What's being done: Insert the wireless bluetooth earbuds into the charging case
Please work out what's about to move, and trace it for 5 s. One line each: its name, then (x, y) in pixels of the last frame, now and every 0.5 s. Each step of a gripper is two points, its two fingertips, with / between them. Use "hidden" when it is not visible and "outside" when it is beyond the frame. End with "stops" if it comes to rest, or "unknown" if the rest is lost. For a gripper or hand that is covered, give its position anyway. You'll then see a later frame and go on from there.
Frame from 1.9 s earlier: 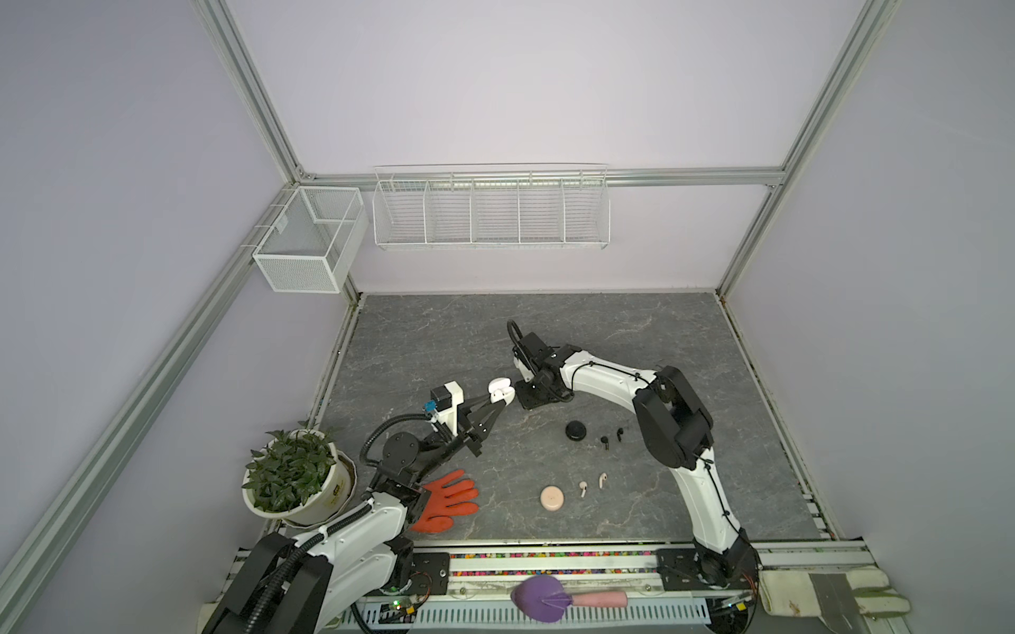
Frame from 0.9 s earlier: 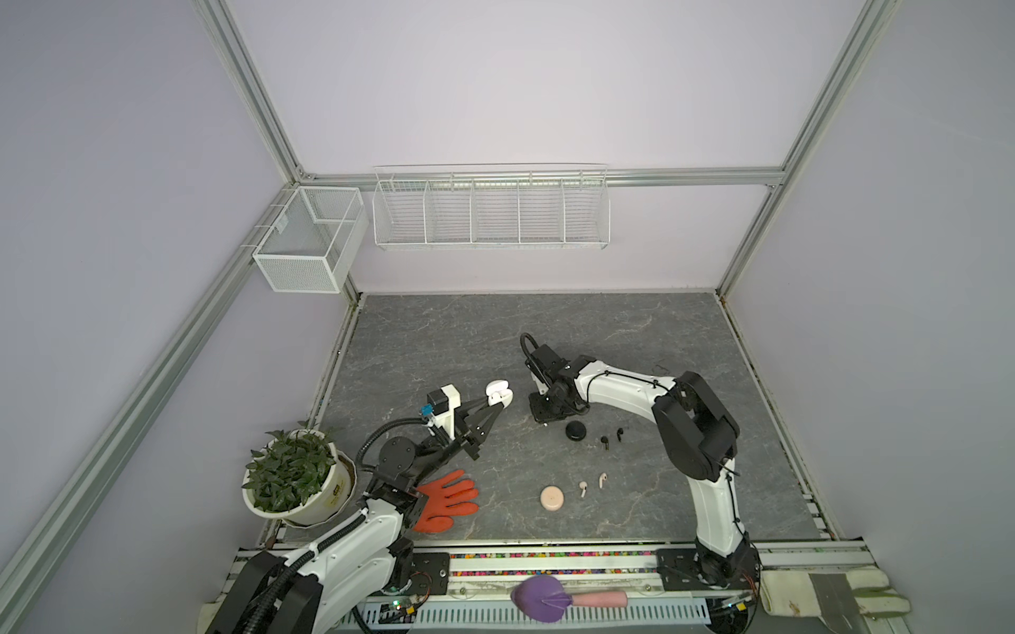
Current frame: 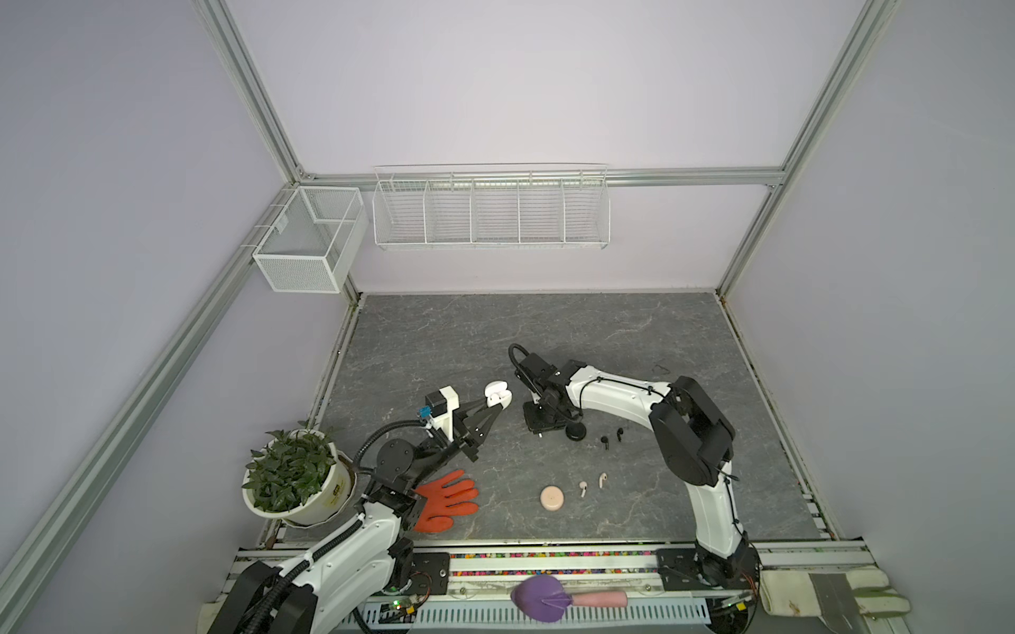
right gripper: (533, 431)/(542, 433) (531, 431)/(542, 433) (531, 431)/(542, 433) (534, 426)/(543, 427) (542, 401)/(547, 402) (548, 382)/(552, 384) (531, 391)/(536, 393) (519, 402)/(524, 404) (515, 407)/(520, 409) stops

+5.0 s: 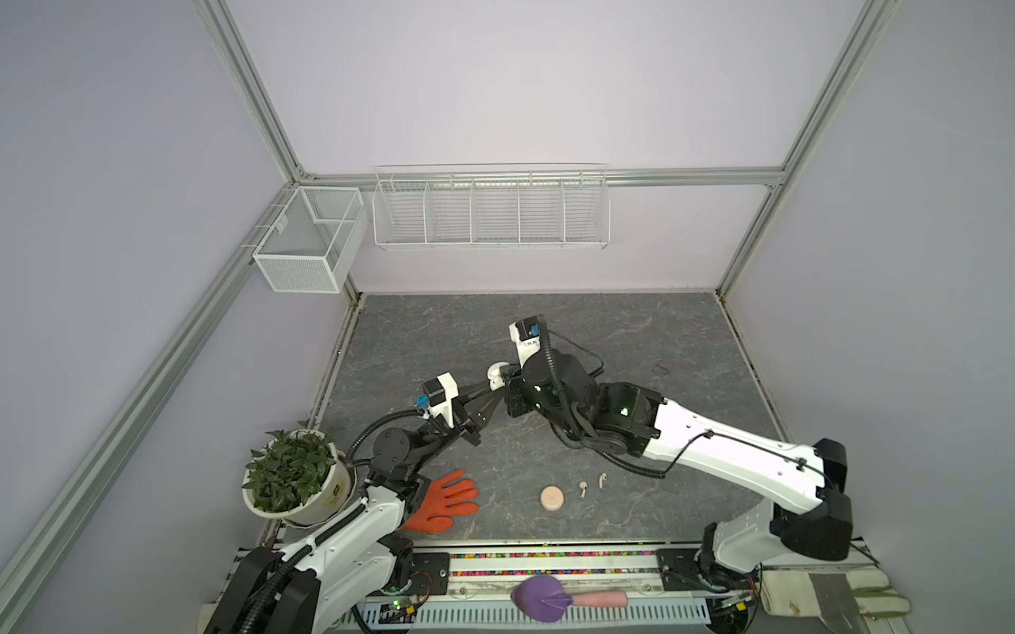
white charging case: (500, 376) (501, 380) (518, 401) (527, 415) (528, 415) (527, 413) (525, 409) (526, 406) (527, 395) (534, 380) (537, 383)
left gripper: (506, 388)/(495, 380) (507, 391)/(496, 383) (520, 413)/(511, 403) (527, 428)/(521, 418) (528, 427)/(522, 417) (528, 424)/(520, 414) (527, 418)/(520, 408) (527, 414)/(520, 405) (528, 403)/(522, 397) (533, 387)/(527, 381) (536, 390)/(529, 383)
right gripper: (509, 412)/(514, 414) (510, 391)/(507, 380) (526, 414)/(533, 409) (535, 438)/(543, 432) (532, 443)/(540, 437) (530, 441)/(538, 435) (532, 437)/(540, 431) (539, 423)/(546, 410) (553, 396)/(559, 367) (545, 384)/(554, 365) (539, 379)/(544, 369)

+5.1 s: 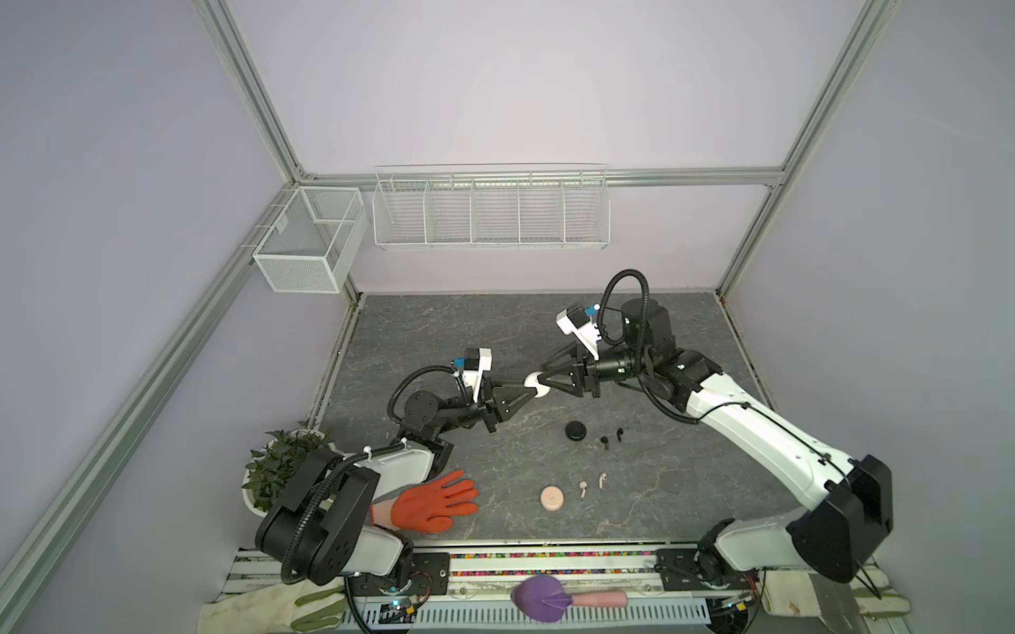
white charging case: (538, 384) (537, 385) (536, 385) (535, 386) (530, 382) (516, 370) (511, 374) (511, 377) stops
left gripper: (536, 390)/(530, 384) (536, 391)/(529, 385) (534, 392)/(528, 385) (534, 392)/(527, 386) (530, 390)/(523, 383) (519, 375)/(512, 371) (513, 376)/(508, 372) (512, 378)/(508, 372) stops
right gripper: (538, 379)/(542, 369) (536, 379)/(540, 371) (534, 379)/(539, 371) (531, 379)/(536, 370) (528, 380)/(534, 365) (546, 367)/(558, 345) (543, 376)/(561, 359) (533, 383)/(552, 370) stops

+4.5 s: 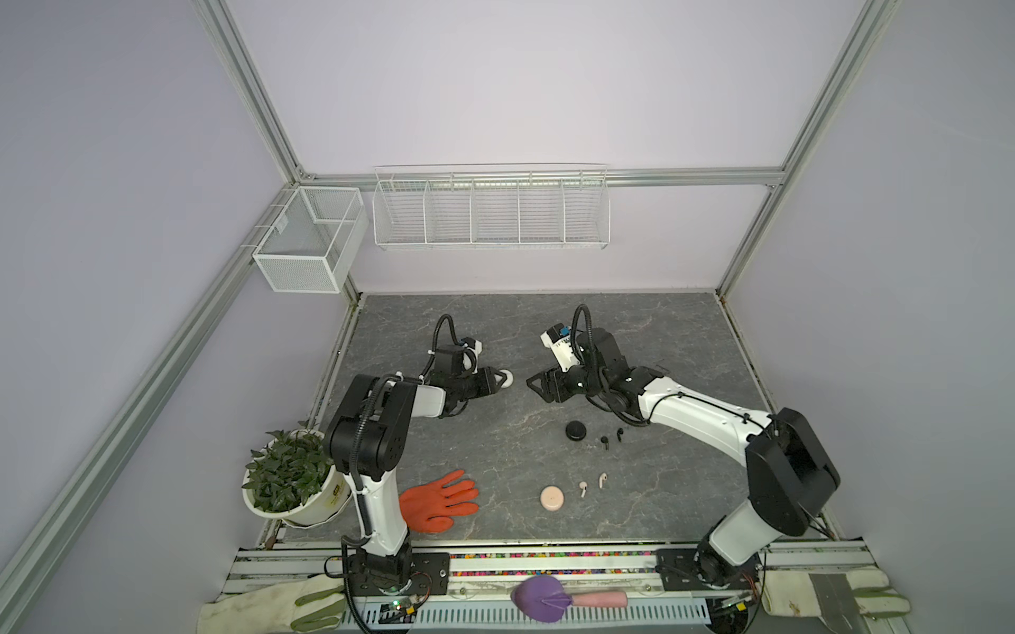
black charging case: (576, 430) (576, 430) (576, 430) (576, 430) (560, 434) (544, 439) (531, 442) stops
left gripper: (506, 382)/(501, 371) (506, 382)/(501, 369) (500, 390)/(492, 379) (512, 406)/(503, 396) (504, 407)/(494, 400) (496, 409)/(486, 403) (488, 411)/(478, 406) (482, 414)/(473, 409) stops
right gripper: (527, 382)/(544, 372) (530, 385)/(547, 376) (560, 411)/(569, 399) (569, 441)/(566, 422) (554, 445)/(553, 427) (539, 449)/(539, 432) (526, 452)/(528, 436) (527, 450)/(529, 434) (534, 446)/(538, 431) (526, 447)/(531, 433) (525, 446)/(530, 432)

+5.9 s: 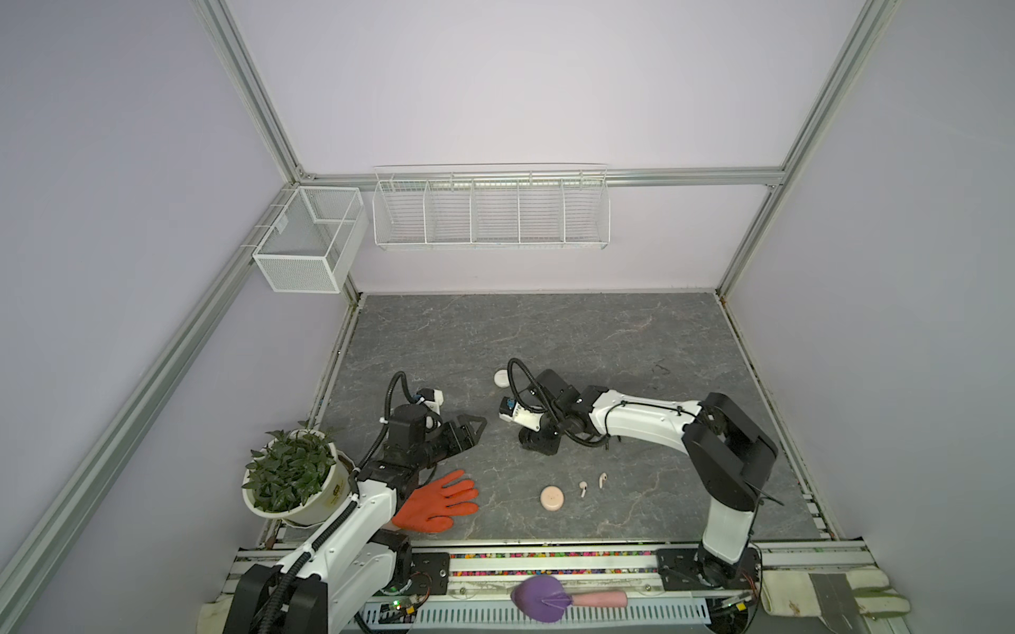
black charging case: (528, 437) (529, 405) (526, 403) (525, 404) (525, 404) (525, 403) (524, 400) stops
left gripper: (487, 422)/(477, 417) (509, 415)/(500, 411) (518, 406)/(508, 400) stops
right gripper: (523, 444)/(528, 431) (523, 412)/(527, 400) (520, 411)/(523, 398) (519, 412)/(522, 399) (519, 412)/(522, 399) (520, 412)/(522, 397) (528, 413)/(533, 396) (540, 415)/(551, 396) (542, 407)/(555, 383) (534, 402)/(542, 378) (520, 397)/(525, 382)

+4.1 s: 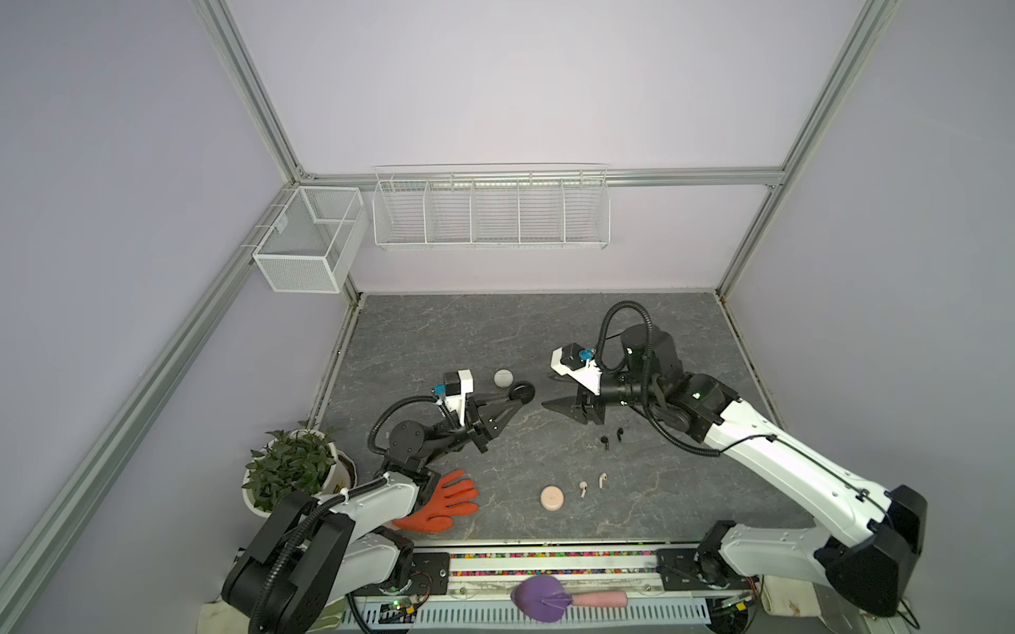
left gripper: (520, 403)/(512, 395) (519, 404)/(511, 396) (519, 407)/(509, 398) (521, 413)/(507, 398) (525, 418)/(507, 399) stops
right gripper: (541, 404)/(553, 379) (533, 401)/(539, 377) (517, 396)/(522, 384) (514, 401)/(519, 388) (513, 403)/(518, 391) (517, 406)/(520, 394) (520, 410)/(525, 396) (529, 416)/(535, 400) (533, 418)/(539, 401) (527, 413)/(532, 398) (523, 409)/(528, 396)

